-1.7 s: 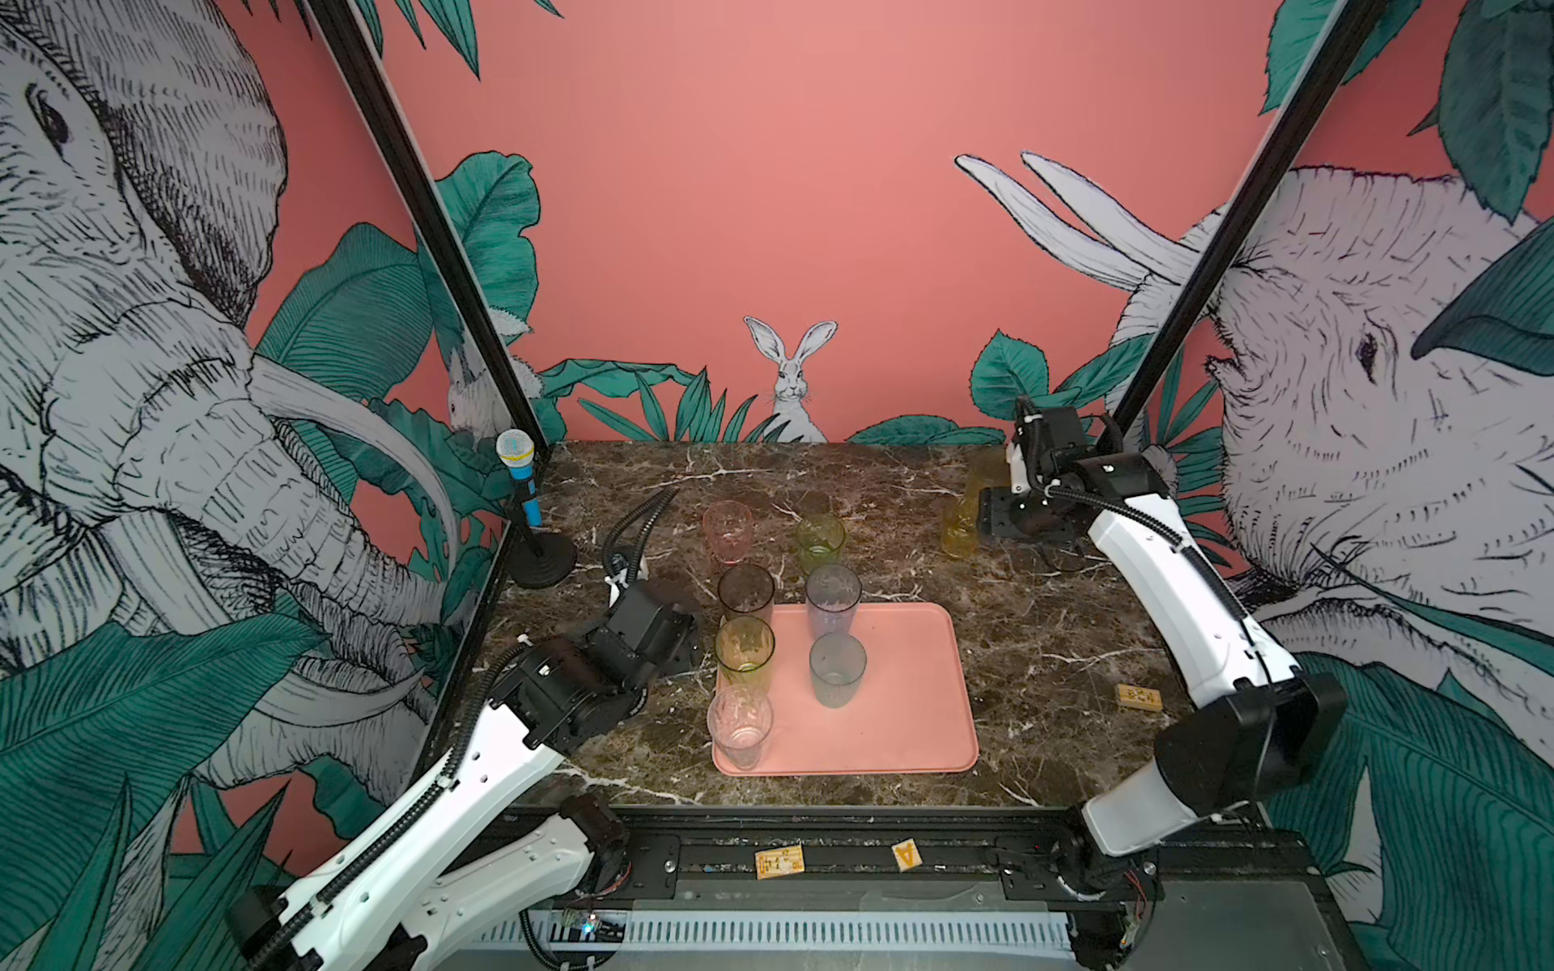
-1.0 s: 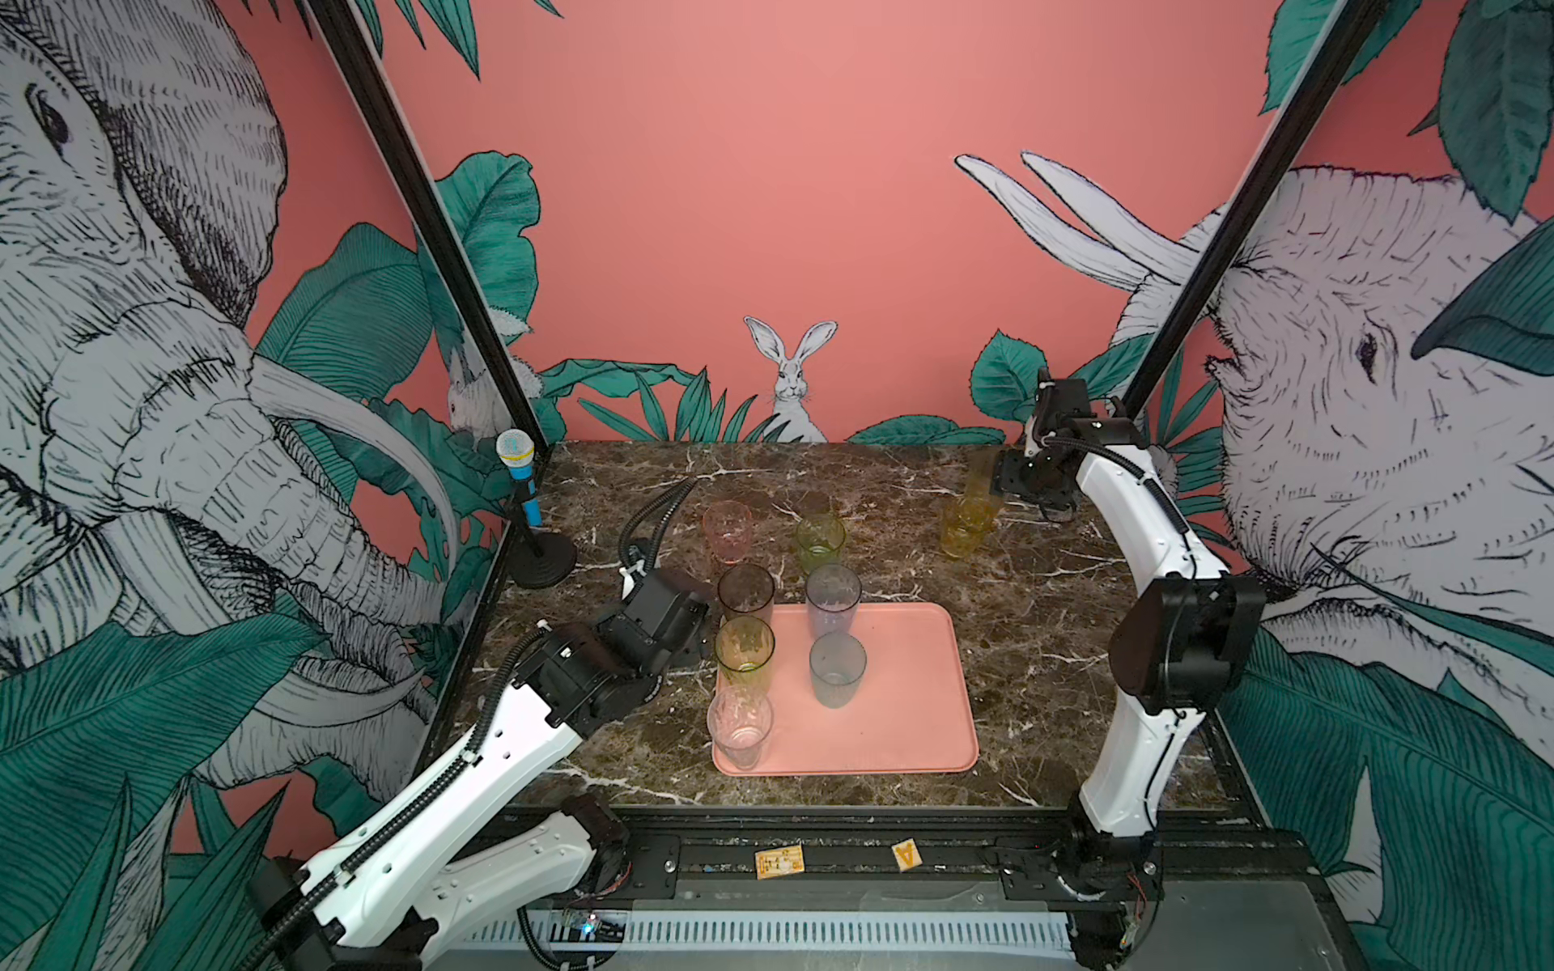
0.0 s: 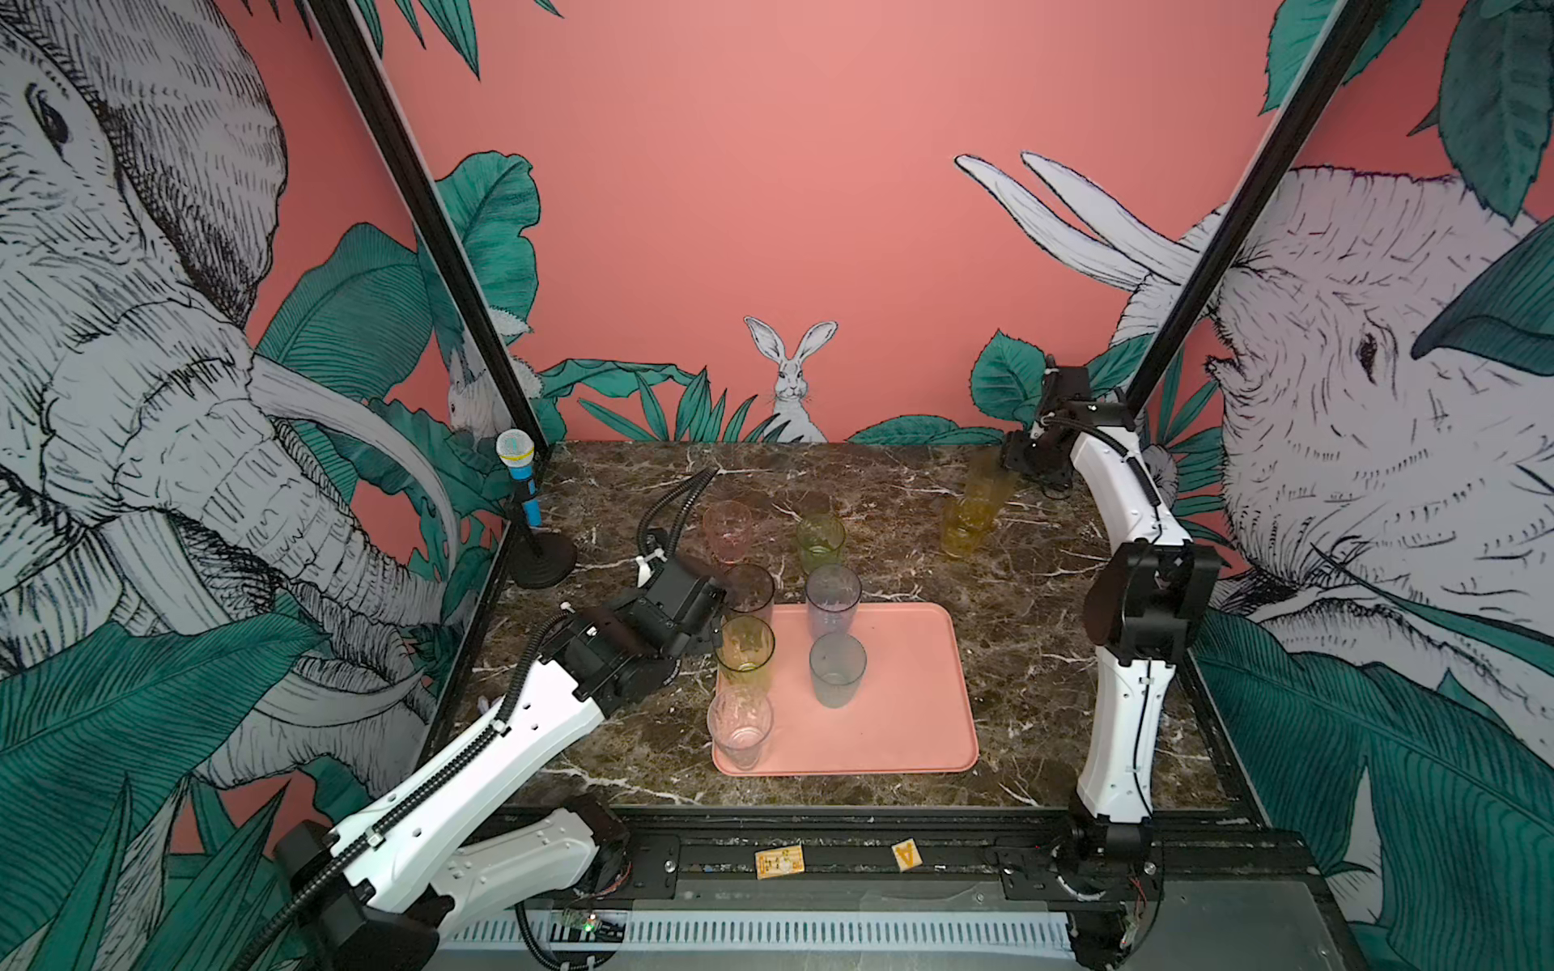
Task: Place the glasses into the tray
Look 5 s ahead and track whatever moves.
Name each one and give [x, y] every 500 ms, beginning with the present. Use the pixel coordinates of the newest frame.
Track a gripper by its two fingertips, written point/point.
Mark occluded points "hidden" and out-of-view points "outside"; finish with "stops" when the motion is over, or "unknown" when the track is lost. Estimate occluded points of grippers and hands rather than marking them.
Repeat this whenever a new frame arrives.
tall amber glass: [986, 488] [986, 488] [986, 488] [986, 488] [991, 485] [1011, 476] [1031, 485] [1046, 516] [1037, 560] [1021, 604] [989, 646]
robot's left gripper: [645, 615]/[703, 607] [653, 611]/[711, 604] [656, 612]/[713, 605] [656, 611]/[714, 604] [657, 612]/[714, 604] [659, 613]/[717, 606] [663, 616]/[721, 609] [665, 619]/[723, 610] [671, 623]/[727, 614] stops
robot's right gripper: [1000, 461]/[1034, 474] [1003, 472]/[1027, 482] [1009, 472]/[1020, 476] [1011, 475]/[1013, 476] [1016, 475]/[1017, 476] [1048, 450]/[1049, 451] [1072, 476]/[1074, 477] [1090, 512]/[1092, 513] [1085, 550]/[1087, 551] [1066, 596]/[1069, 597] [1018, 635]/[1020, 635]

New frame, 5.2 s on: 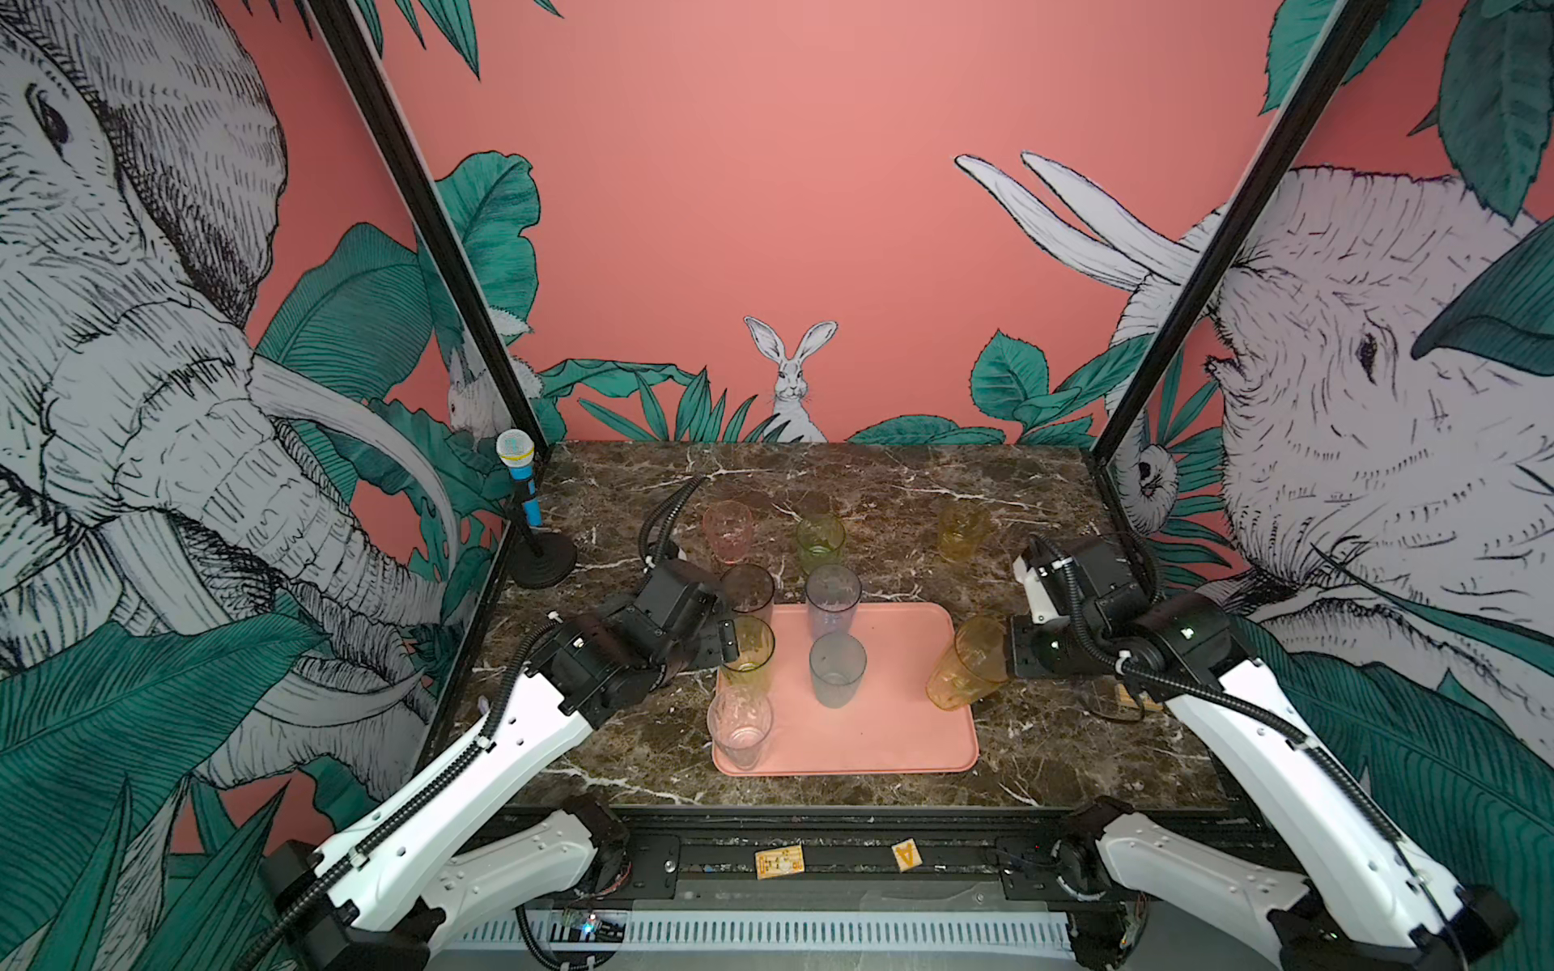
tall amber glass: [976, 658] [930, 692] [888, 712] [860, 723] [849, 723] stops
robot's left gripper: [674, 634]/[730, 624] [675, 637]/[731, 627] [673, 640]/[729, 630] [671, 640]/[727, 630] [671, 640]/[727, 630] [671, 640]/[727, 630] [671, 640]/[727, 630] [669, 640]/[726, 629] [658, 643]/[715, 632] [639, 641]/[698, 627] [624, 636]/[684, 621]
robot's right gripper: [1002, 648]/[1004, 648] [953, 676]/[955, 676] [907, 697]/[909, 697] [880, 707]/[882, 707] [870, 707]/[872, 707] [863, 709]/[865, 708] [860, 709]/[863, 708] [848, 705]/[866, 700] [843, 672]/[868, 663] [839, 598]/[873, 585] [809, 548]/[848, 530]

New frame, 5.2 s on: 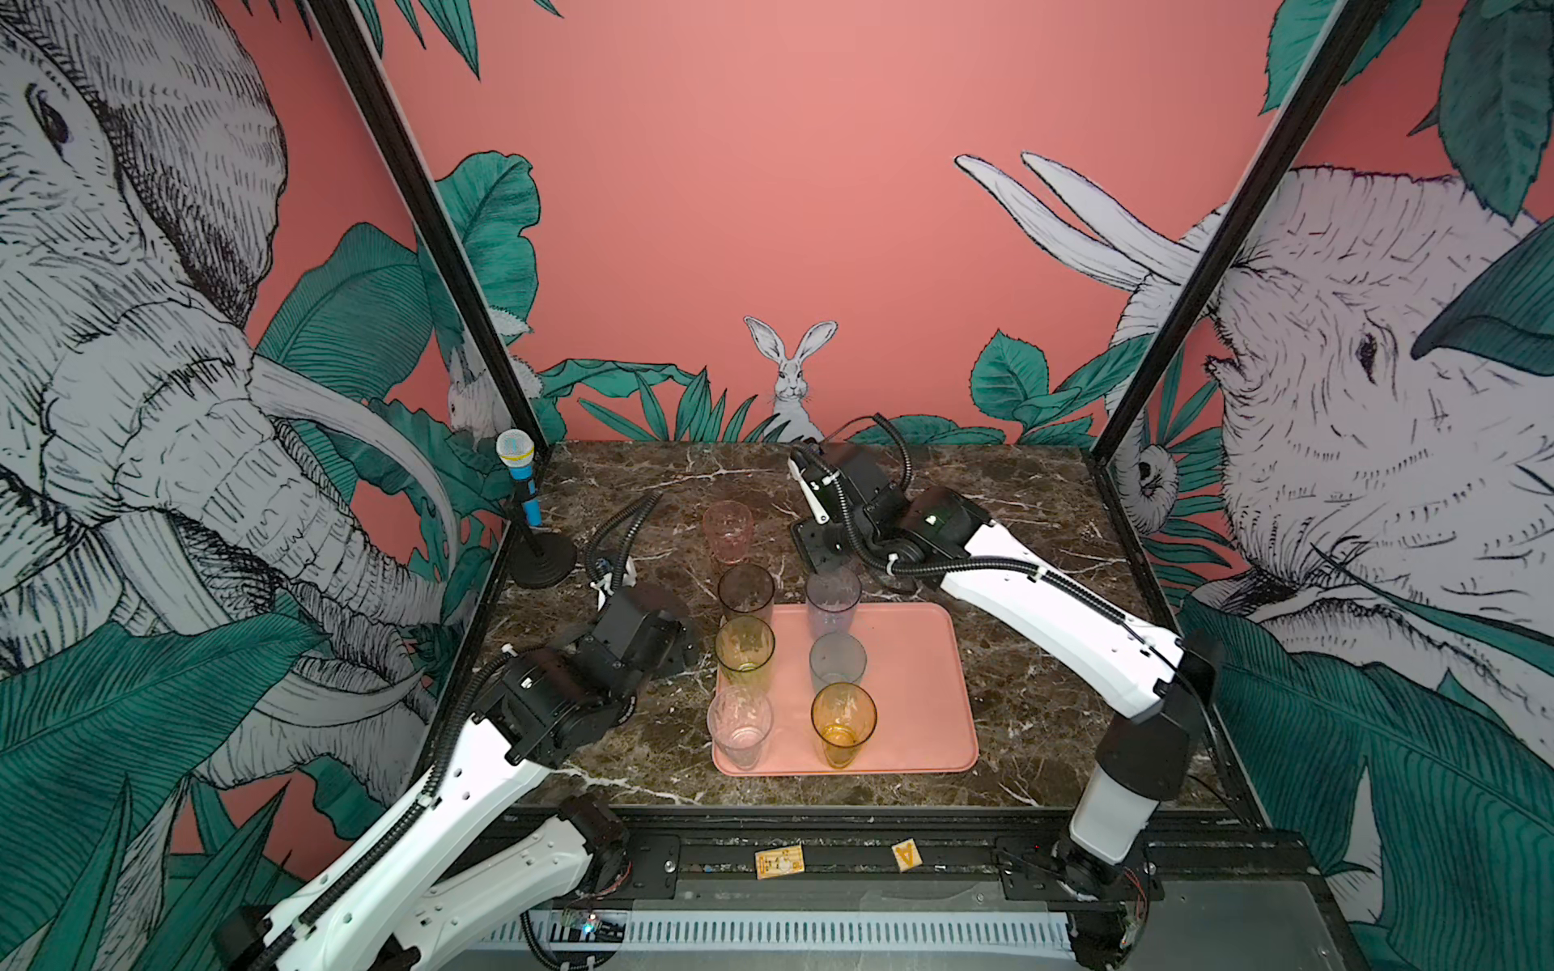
short pink glass: [729, 529] [729, 529] [729, 529] [729, 529] [729, 529] [729, 529] [729, 529] [727, 528] [729, 519] [748, 491] [777, 457]
robot's left gripper: [623, 633]/[683, 618] [631, 620]/[690, 606] [639, 611]/[697, 597] [641, 614]/[699, 601] [645, 615]/[703, 602] [648, 613]/[706, 601] [648, 611]/[706, 600] [648, 611]/[705, 600] [644, 616]/[701, 603] [630, 622]/[689, 609] [620, 627]/[680, 612]
robot's right gripper: [794, 537]/[832, 520] [761, 509]/[795, 496] [732, 521]/[763, 512] [726, 521]/[756, 515] [728, 512]/[758, 509] [729, 507]/[754, 507] [731, 510]/[744, 510] [737, 510]/[740, 510] [740, 512]/[743, 512] [764, 474]/[766, 474] [798, 430]/[801, 430]

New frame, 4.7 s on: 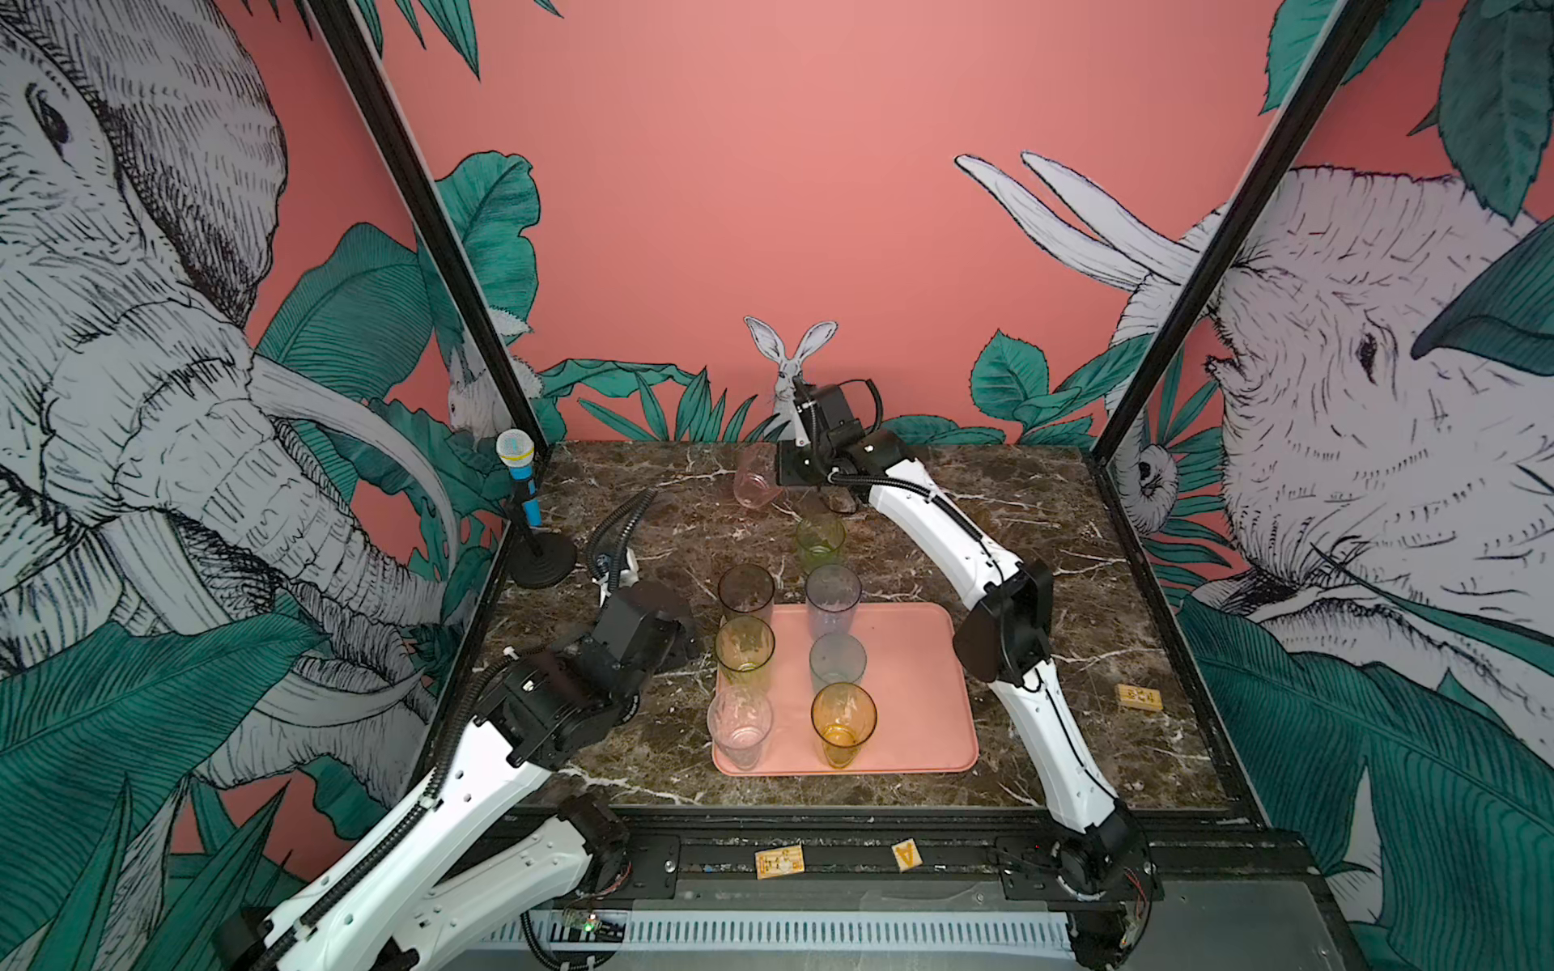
short pink glass: [758, 478] [787, 447] [838, 473] [896, 493] [935, 524] [933, 559] [930, 586] [926, 594] [922, 600] stops
robot's left gripper: [625, 623]/[685, 609] [624, 630]/[683, 615] [638, 628]/[696, 614] [645, 623]/[703, 610] stops
robot's right gripper: [775, 461]/[778, 461] [811, 431]/[814, 431] [863, 457]/[866, 456] [929, 486]/[932, 486] [962, 514]/[966, 514] [959, 548]/[962, 548] [955, 575]/[958, 575] [949, 587]/[952, 587] [938, 593]/[941, 594] stops

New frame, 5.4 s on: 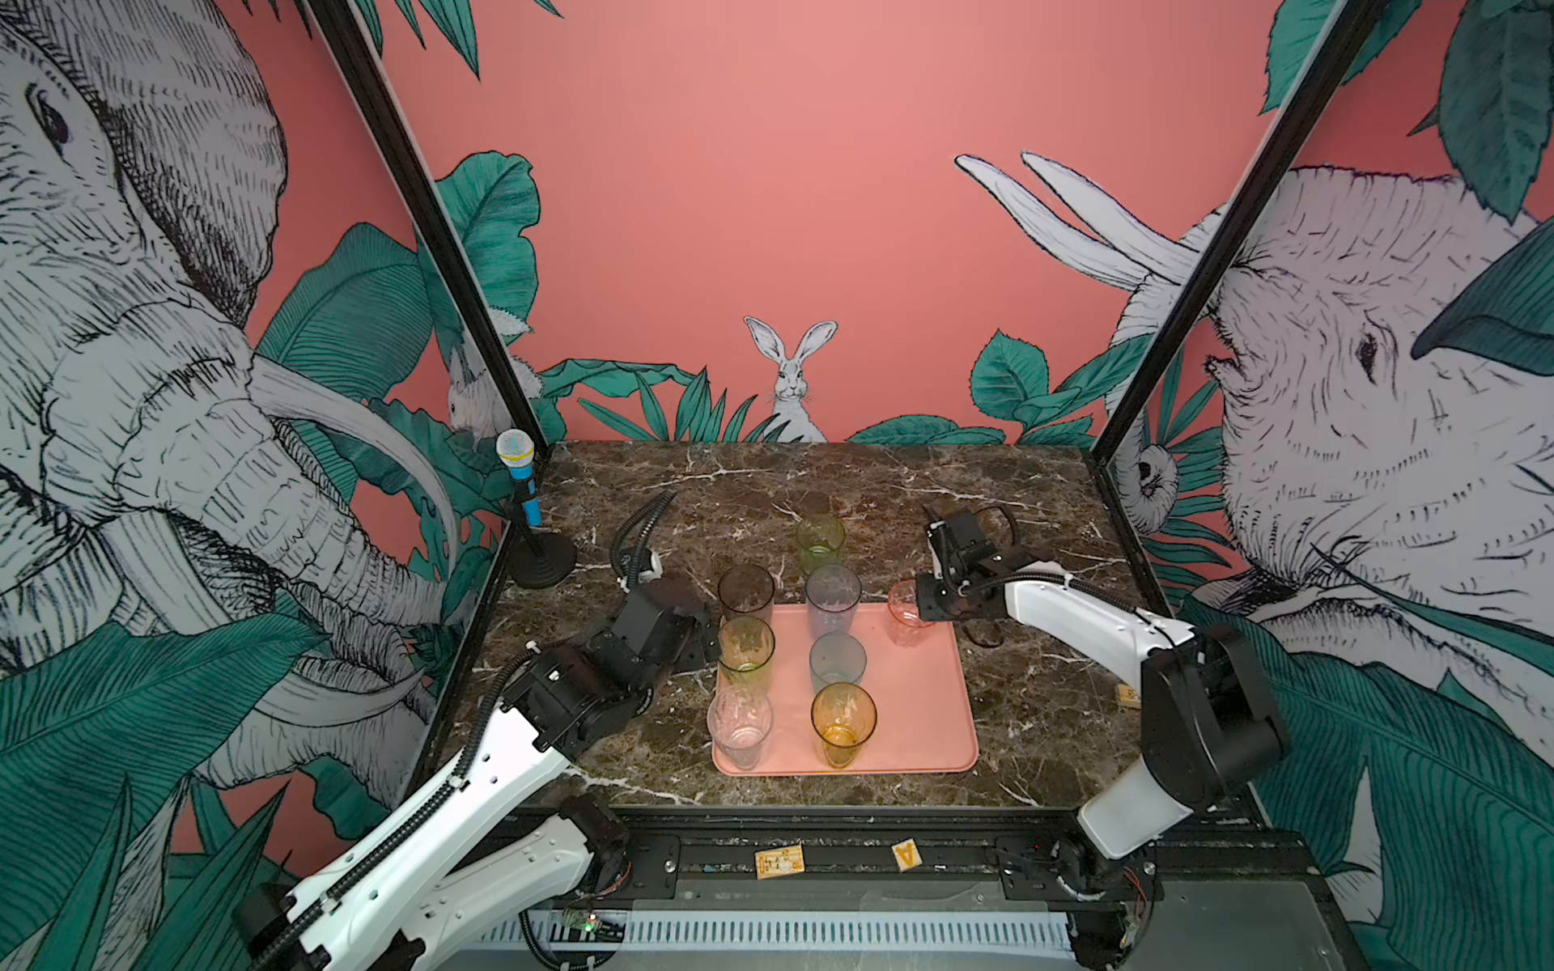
robot's right gripper: [925, 600]/[932, 600] [915, 597]/[945, 599] [922, 546]/[956, 548] [910, 499]/[945, 500] [878, 493]/[909, 495] [852, 495]/[882, 497] [831, 510]/[859, 512] [822, 517]/[850, 518] [817, 522]/[839, 522] [820, 525]/[830, 525] [823, 527]/[827, 527]

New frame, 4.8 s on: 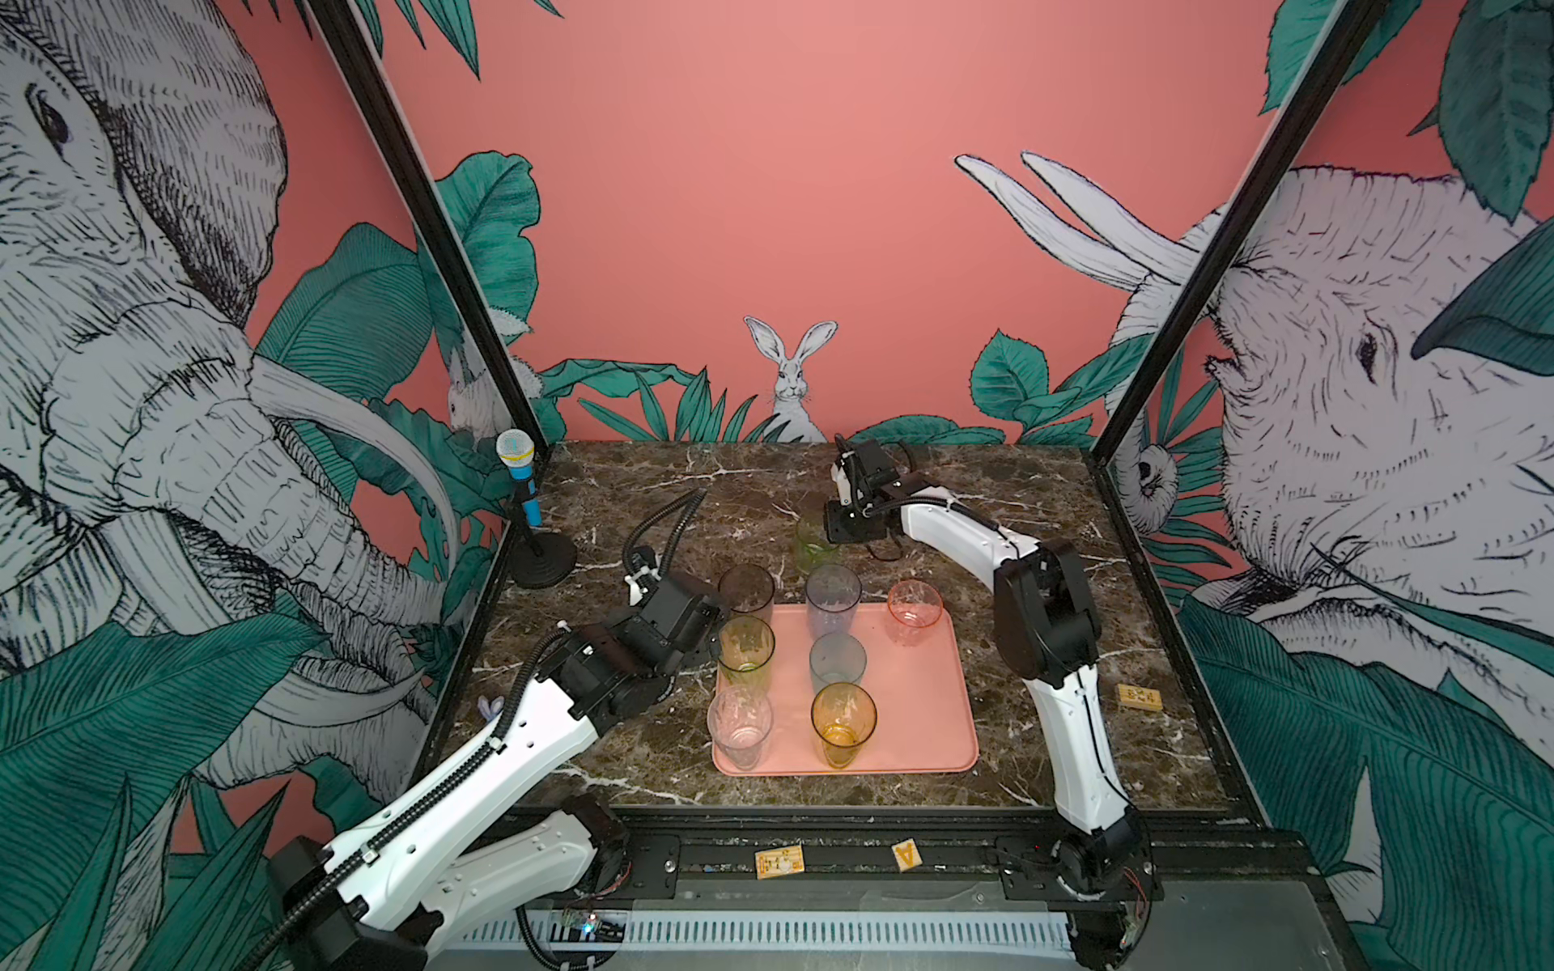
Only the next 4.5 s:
short green glass: [818, 539] [821, 526] [832, 509] [862, 483] [899, 488] [936, 519] [961, 562] [966, 619] [955, 658] [940, 675]
robot's right gripper: [822, 527]/[828, 527] [825, 527]/[828, 527] [848, 500]/[851, 500] [881, 473]/[884, 473] [922, 472]/[925, 472] [963, 514]/[967, 514] [988, 552]/[991, 552] [988, 606]/[991, 606] [967, 658]/[970, 658] [956, 666]/[959, 666]

